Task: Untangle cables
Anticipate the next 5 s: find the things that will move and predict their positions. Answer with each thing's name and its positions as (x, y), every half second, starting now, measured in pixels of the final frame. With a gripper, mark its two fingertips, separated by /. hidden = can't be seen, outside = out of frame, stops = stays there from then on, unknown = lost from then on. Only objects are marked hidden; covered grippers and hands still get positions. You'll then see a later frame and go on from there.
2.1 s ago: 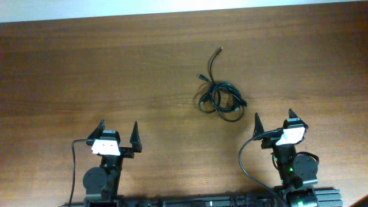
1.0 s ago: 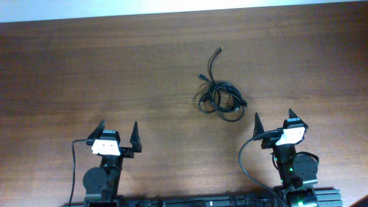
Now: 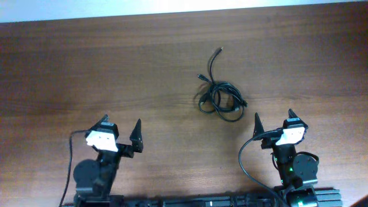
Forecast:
short black cable: (223, 101) (223, 101) (223, 101) (223, 101) (223, 101) (223, 101) (226, 110) (220, 125) (219, 130) (220, 132) (221, 134)
long black cable: (221, 90) (221, 90) (221, 90) (221, 90) (221, 90) (221, 90) (225, 98) (221, 114) (221, 118) (221, 120) (223, 121)
black cable with wide plugs: (220, 97) (220, 97) (220, 97) (220, 97) (220, 97) (220, 97) (224, 106) (217, 122) (216, 127) (217, 129) (218, 131)
robot's left gripper: (109, 117)/(139, 121) (110, 110)/(140, 111) (132, 111)/(158, 115) (133, 101)/(160, 106) (184, 82)/(207, 92) (206, 87)/(223, 97) (217, 98)/(221, 100) (215, 115)/(216, 116) (212, 115)/(217, 118) (210, 114)/(220, 119) (217, 120)/(217, 120)
robot's right gripper: (258, 114)/(288, 110) (258, 114)/(288, 110) (258, 114)/(288, 110) (258, 114)/(288, 110) (252, 116)/(281, 110) (261, 124)/(291, 124) (254, 118)/(283, 119) (245, 124)/(264, 124) (234, 122)/(250, 125) (232, 124)/(246, 132) (235, 130)/(242, 134)

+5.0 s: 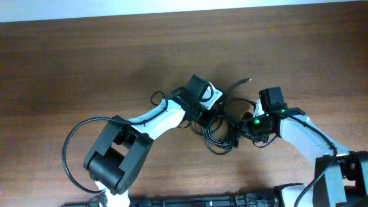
short black cable: (221, 134) (211, 124) (212, 130) (213, 131) (219, 131) (206, 126) (217, 139) (221, 133) (225, 127) (226, 125) (224, 121)
long black cable: (223, 121) (204, 111) (214, 122) (216, 124) (215, 124) (200, 114) (216, 125) (205, 116) (202, 112) (209, 110) (207, 103)
black cable with wide plugs: (218, 131) (200, 118) (210, 128) (211, 129) (210, 129) (196, 121) (211, 132) (201, 123) (199, 117) (207, 115) (205, 108)
robot's left gripper: (217, 120)/(217, 120) (196, 109)/(196, 109) (206, 114)/(206, 114) (209, 116)/(209, 116) (205, 116)/(205, 116) (191, 109)/(191, 109) (210, 119)/(210, 119) (197, 116)/(197, 116) (195, 107)/(195, 107) (200, 102)/(200, 102) (197, 99)/(197, 99)
robot's right gripper: (235, 130)/(242, 134) (247, 138)/(247, 138) (236, 120)/(247, 124) (230, 131)/(230, 131) (271, 146)/(271, 146) (293, 135)/(296, 138) (230, 132)/(238, 131) (277, 122)/(277, 122) (254, 120)/(271, 125) (228, 120)/(238, 120) (236, 138)/(236, 138)

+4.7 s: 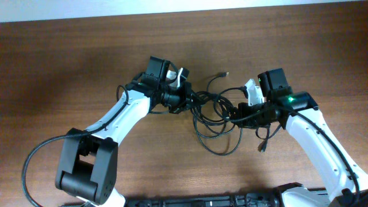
long black cable: (212, 108) (204, 100) (200, 106) (213, 123) (223, 137) (224, 140) (223, 141) (217, 145) (215, 147) (213, 149) (211, 144)
black cable with wide plugs: (210, 113) (202, 105) (198, 112) (202, 116) (206, 119) (208, 120) (207, 121) (204, 132) (200, 136) (197, 140) (193, 136)
robot's left gripper: (204, 103)/(204, 103) (191, 93)/(191, 93) (189, 102)/(189, 102) (180, 100)/(180, 100) (204, 107)/(204, 107) (206, 108)/(206, 108) (205, 108)/(205, 108) (205, 108)/(205, 108) (178, 93)/(178, 93) (187, 101)/(198, 104) (204, 110)/(204, 110)
robot's right gripper: (232, 120)/(234, 121) (230, 160)/(234, 160) (219, 120)/(222, 120) (284, 126)/(287, 128) (231, 116)/(240, 115) (222, 111)/(226, 109) (224, 111)/(225, 111) (219, 119)/(219, 119) (249, 121)/(249, 121) (216, 117)/(216, 117) (215, 112)/(216, 111)

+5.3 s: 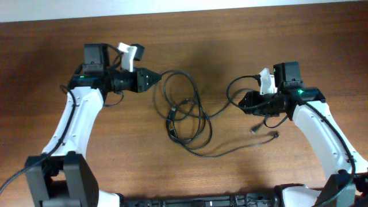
short black cable: (205, 104) (205, 104) (206, 103) (206, 103) (214, 103) (264, 111) (306, 121) (316, 125) stops
long black cable: (209, 128) (207, 127) (206, 125) (206, 125) (207, 123) (215, 114) (219, 110) (218, 110) (217, 111) (232, 81) (302, 101)
black cable with wide plugs: (190, 117) (189, 116) (188, 115) (188, 115) (192, 113) (214, 104) (223, 101) (223, 101) (220, 103) (222, 98) (227, 88)
robot's left gripper: (159, 77)/(162, 78) (117, 101)/(142, 95) stops
robot's right gripper: (239, 105)/(250, 107) (194, 115)/(206, 112) (193, 88)/(203, 87) (198, 93)/(201, 93) (200, 67)/(200, 67) (292, 46)/(292, 46) (366, 119)/(366, 120) (236, 100)/(258, 106) (219, 116)/(219, 116) (254, 26)/(254, 26) outside

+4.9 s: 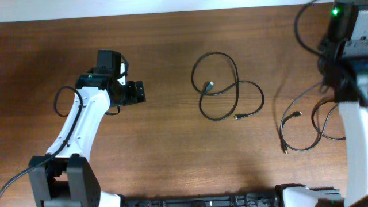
black cable with wide plugs: (227, 88) (227, 88) (227, 88) (232, 81) (258, 77) (301, 93) (313, 96) stops
robot's left gripper: (116, 102)/(143, 96) (116, 102)/(143, 96) (116, 102)/(143, 96) (117, 102)/(143, 96) (119, 101)/(145, 95) (119, 102)/(145, 96) (124, 98)/(149, 94) (108, 124)/(136, 118) (103, 126)/(133, 121) stops
robot's right gripper: (360, 35)/(360, 36) (326, 58)/(351, 79) (226, 72)/(250, 72) (228, 64)/(231, 63) outside (329, 67)/(344, 85) (221, 88)/(247, 83) (237, 109)/(266, 104) (253, 109)/(285, 105) (262, 115)/(293, 112) (256, 114)/(286, 110)

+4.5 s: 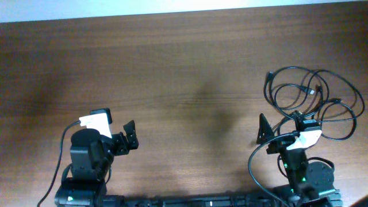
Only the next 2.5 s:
robot's left gripper: (104, 127)/(133, 122) (104, 127)/(133, 122) (104, 127)/(133, 122) (94, 122)/(125, 119) (105, 122)/(135, 122) (105, 122)/(135, 122)

